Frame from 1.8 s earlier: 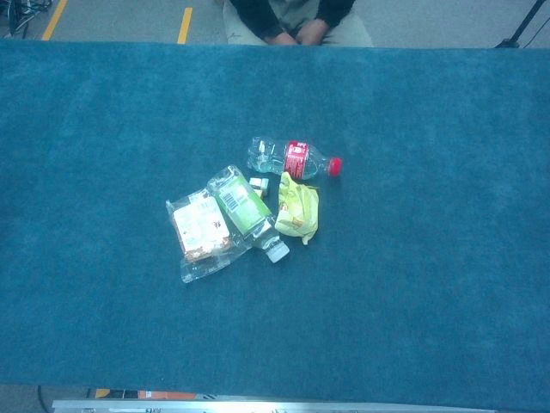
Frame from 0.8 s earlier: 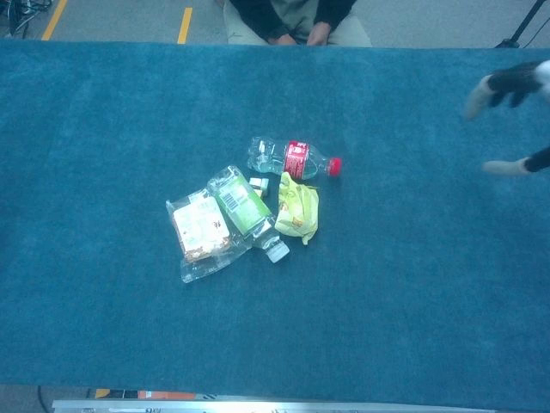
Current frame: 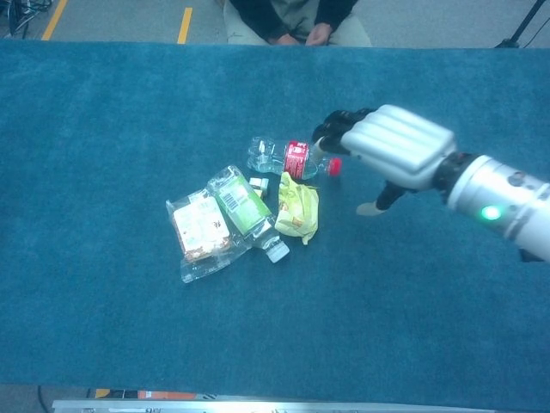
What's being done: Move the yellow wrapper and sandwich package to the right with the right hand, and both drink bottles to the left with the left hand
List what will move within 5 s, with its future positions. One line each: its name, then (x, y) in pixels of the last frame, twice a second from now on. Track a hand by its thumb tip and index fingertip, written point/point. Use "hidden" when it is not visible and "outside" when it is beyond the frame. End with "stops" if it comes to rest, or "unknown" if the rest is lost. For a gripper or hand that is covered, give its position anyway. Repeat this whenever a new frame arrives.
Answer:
crumpled yellow wrapper: (297, 208) (297, 208) (303, 210) (309, 207) (361, 171) (366, 172) (362, 175) (362, 175) hidden (362, 175) (362, 175)
right robot hand: (358, 210)/(315, 160) (321, 219)/(279, 176) (318, 224)/(290, 190) (319, 224)/(301, 196) (371, 189)/(353, 158) (396, 186)/(356, 126) (393, 178)/(346, 101) (367, 188)/(305, 113) (336, 210)/(259, 149) (323, 205)/(250, 145) (308, 185)/(254, 121)

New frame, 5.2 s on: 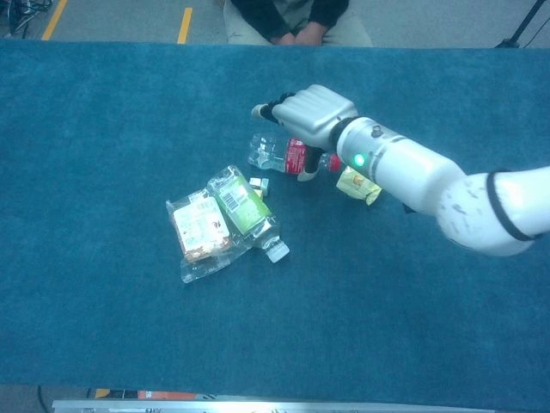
clear bottle with red label: (293, 156) (293, 156) (298, 160) (269, 140) (238, 153) (236, 157) stops
left robot hand: outside outside outside outside outside outside (9, 221)/(28, 154) (71, 244)/(93, 177) (101, 265)/(135, 194) (132, 275)/(166, 200) (163, 272)/(190, 193)
right robot hand: (299, 178)/(253, 114) (295, 179)/(257, 120) (288, 180)/(266, 138) (258, 159)/(239, 114) (238, 163)/(209, 100) (258, 138)/(222, 63) (341, 123)/(301, 33) (386, 123)/(347, 25) (408, 131)/(370, 34) (423, 136)/(387, 39) (436, 139)/(403, 42)

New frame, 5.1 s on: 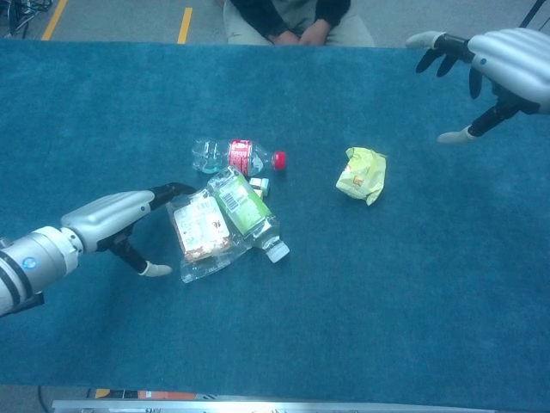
sandwich in clear package: (205, 232) (205, 231) (199, 207) (196, 206) (196, 205) (193, 199) (179, 191) (171, 153) (232, 161) (270, 189) (290, 213)
clear bottle with green label: (247, 212) (247, 212) (249, 211) (247, 212) (247, 212) (247, 212) (242, 213) (224, 226) stops
left robot hand: (169, 270)/(195, 191) (187, 261)/(205, 182) (175, 230)/(184, 152) (163, 246)/(182, 168) (183, 235)/(199, 159) (182, 226)/(189, 163) (167, 210)/(172, 160) (157, 175)/(167, 120) (213, 185)/(228, 126) (241, 202)/(259, 134) (225, 196)/(241, 115)
right robot hand: (439, 139)/(407, 43) (443, 139)/(412, 44) (440, 139)/(409, 42) (443, 139)/(412, 42) (449, 144)/(418, 46) (445, 142)/(416, 45) (441, 139)/(412, 40) (437, 139)/(410, 38) (436, 132)/(413, 33) (439, 132)/(418, 33) (433, 136)/(409, 37)

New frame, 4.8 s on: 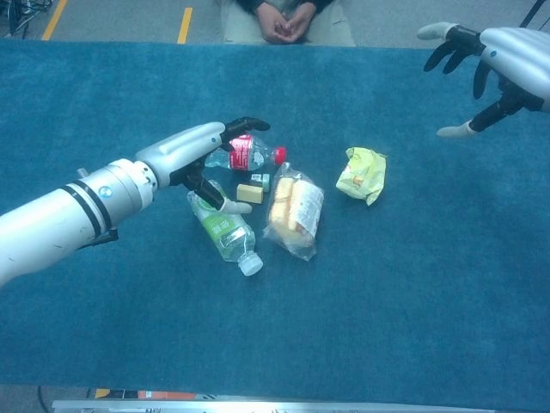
sandwich in clear package: (294, 212) (284, 214) (284, 214) (284, 214) (284, 214) (284, 213) (284, 202) (338, 140) (378, 131) (384, 138) (386, 140)
left robot hand: (250, 208)/(268, 127) (187, 178)/(199, 96) (96, 173)/(104, 88) (49, 174)/(47, 84) (33, 185)/(34, 97) (35, 192)/(39, 106) (34, 191)/(37, 107) (31, 188)/(34, 103) (34, 191)/(40, 105) (51, 195)/(70, 107) (84, 218)/(123, 139)
right robot hand: (439, 133)/(418, 34) (425, 140)/(395, 40) (381, 181)/(323, 96) (331, 219)/(258, 153) (309, 241)/(241, 185) (302, 238)/(242, 184) (302, 225)/(267, 186) (351, 163)/(326, 120) (391, 149)/(366, 93) (389, 134)/(359, 53) (393, 127)/(362, 31)

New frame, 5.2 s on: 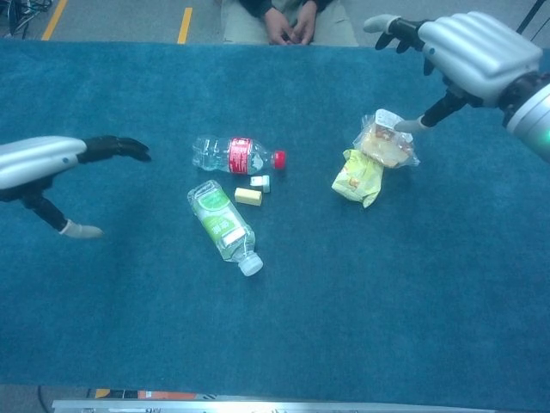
clear bottle with green label: (224, 226) (224, 226) (224, 226) (224, 226) (224, 226) (223, 229) (212, 238) (194, 237) (146, 221) (98, 213) (92, 218)
left robot hand: (101, 232)/(150, 159) (120, 250)/(179, 177) (151, 242)/(215, 171) (176, 244)/(238, 173) (185, 250)/(251, 182) (190, 253)/(251, 193) (192, 256)/(242, 207) (180, 253)/(211, 223) (132, 237)/(161, 207) (85, 229)/(110, 197) (66, 227)/(132, 156)
right robot hand: (396, 127)/(365, 27) (410, 134)/(378, 35) (418, 132)/(391, 33) (428, 133)/(405, 38) (438, 132)/(418, 37) (442, 132)/(423, 36) (443, 131)/(426, 34) (440, 130)/(425, 33) (434, 133)/(417, 37) (428, 135)/(410, 39) (434, 132)/(418, 34)

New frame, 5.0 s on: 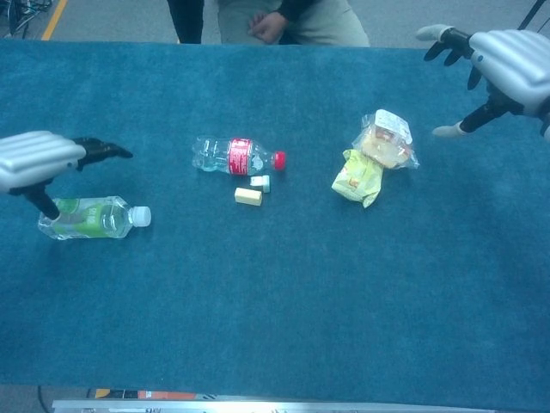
clear bottle with red label: (236, 156) (236, 156) (236, 156) (236, 156) (236, 156) (237, 156) (216, 157) (177, 160) (126, 171) (109, 175) (109, 175)
left robot hand: (66, 227)/(132, 156) (132, 191)/(164, 119) (184, 182)/(211, 112) (212, 182)/(243, 116) (223, 179)/(247, 129) (225, 173)/(241, 138) (204, 173)/(216, 139) (165, 175)/(178, 142) (112, 185)/(131, 148) (97, 180)/(128, 124) (98, 145)/(122, 73)
right robot hand: (434, 132)/(418, 34) (437, 130)/(422, 31) (444, 125)/(431, 23) (449, 121)/(437, 20) (455, 121)/(446, 22) (459, 122)/(450, 22) (460, 122)/(451, 22) (457, 123)/(448, 23) (454, 125)/(443, 25) (449, 129)/(435, 28) (424, 151)/(395, 49)

